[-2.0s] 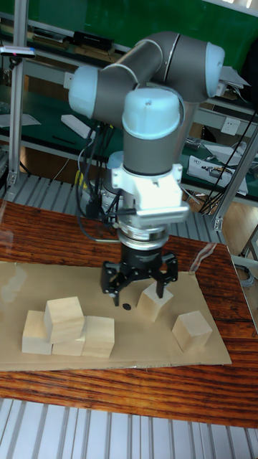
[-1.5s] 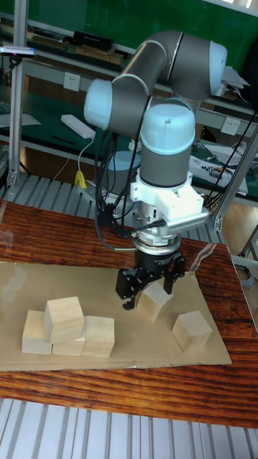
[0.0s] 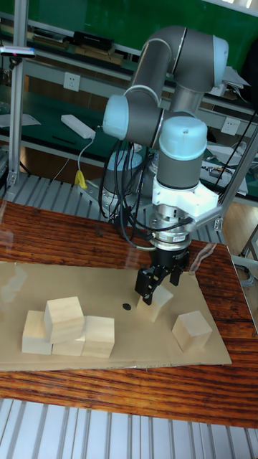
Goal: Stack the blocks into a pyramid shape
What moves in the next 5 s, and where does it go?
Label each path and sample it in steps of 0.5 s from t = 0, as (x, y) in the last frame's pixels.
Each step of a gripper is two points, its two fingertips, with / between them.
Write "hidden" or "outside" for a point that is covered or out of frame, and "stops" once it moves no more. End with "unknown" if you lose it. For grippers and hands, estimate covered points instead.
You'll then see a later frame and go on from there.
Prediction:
wooden cube: (155, 301) (155, 301) (155, 301) (150, 299) (143, 296) (130, 297) (120, 297) (109, 308) (99, 316) (96, 317) (95, 317)
wooden cube: (64, 320) (64, 320) (64, 320) (64, 320) (64, 320) (64, 320) (64, 320) (64, 320) (63, 320) (60, 321) (57, 321)
black two-finger gripper: (148, 304)/(174, 285) (147, 307)/(170, 288) (146, 311)/(167, 291) (140, 307)/(162, 290) (133, 302)/(158, 288) (117, 302)/(146, 293) (104, 302)/(136, 297) (93, 311)/(124, 309) (83, 319)/(115, 319) (79, 320)/(112, 321) (76, 319)/(112, 320)

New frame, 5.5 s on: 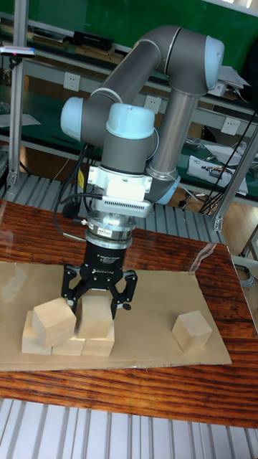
wooden cube: (95, 317) (95, 317) (99, 304) (99, 305) (98, 310) (97, 314) stops
black two-finger gripper: (73, 318)/(112, 319) (75, 308)/(111, 311) (80, 294)/(113, 295) (81, 294)/(113, 296) (80, 299)/(112, 301) (79, 301)/(113, 303) (78, 299)/(116, 300) (76, 295)/(106, 296) (74, 290)/(88, 291) (66, 292)/(70, 293) (50, 303)/(54, 305)

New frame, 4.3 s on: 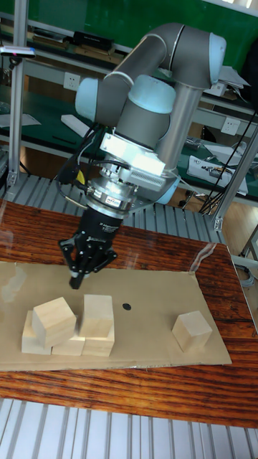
wooden cube: (54, 322) (54, 322) (54, 322) (56, 321) (59, 320) (61, 319) (65, 315) stops
black two-finger gripper: (73, 287)/(77, 288) (57, 299)/(61, 300) (40, 310)/(45, 312) (35, 317)/(40, 319) (39, 321)/(43, 322) (41, 324)/(46, 325) (44, 321)/(48, 321) (34, 316)/(39, 317) (26, 306)/(30, 307) (33, 298)/(37, 299) (47, 293)/(51, 294)

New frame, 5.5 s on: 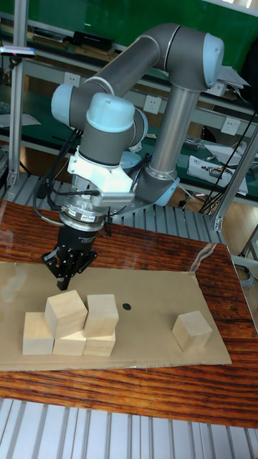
black two-finger gripper: (61, 289)/(64, 290) (67, 289)/(71, 289) (73, 288)/(76, 289) (73, 289)/(77, 290) (75, 290)/(79, 290) (78, 290)/(82, 291) (71, 289)/(75, 289) (69, 289)/(73, 289) (72, 290)/(76, 291) (73, 292)/(77, 293) (75, 295)/(79, 296)

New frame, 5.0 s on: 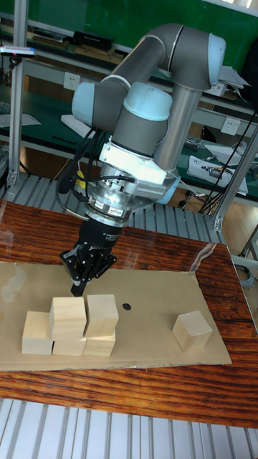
wooden cube: (101, 315) (101, 315) (101, 315) (101, 315) (101, 316) (100, 316) (94, 317) (92, 318) stops
wooden cube: (68, 318) (68, 318) (68, 318) (68, 318) (68, 318) (68, 318) (62, 321) (60, 323) stops
black two-finger gripper: (75, 295)/(79, 296) (89, 294)/(93, 295) (107, 293)/(111, 293) (125, 292)/(129, 292) (123, 301)/(126, 301) (117, 311)/(120, 311) (113, 311)/(117, 311) (119, 311)/(125, 311) (137, 311)/(147, 310) (155, 311)/(170, 310) (163, 312)/(199, 304)

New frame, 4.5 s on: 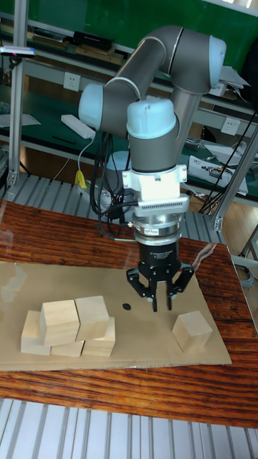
wooden cube: (192, 331) (192, 331) (192, 331) (192, 331) (192, 331) (182, 326) (171, 321) (160, 309) (146, 294) (140, 289) (140, 290)
black two-finger gripper: (155, 311)/(170, 310) (163, 312)/(199, 304) (170, 319)/(209, 311) (175, 328)/(214, 319) (179, 336)/(216, 325) (169, 334)/(202, 323) (158, 332)/(188, 321) (145, 320)/(176, 312) (129, 304)/(161, 299) (123, 298)/(155, 296) (123, 299)/(155, 299)

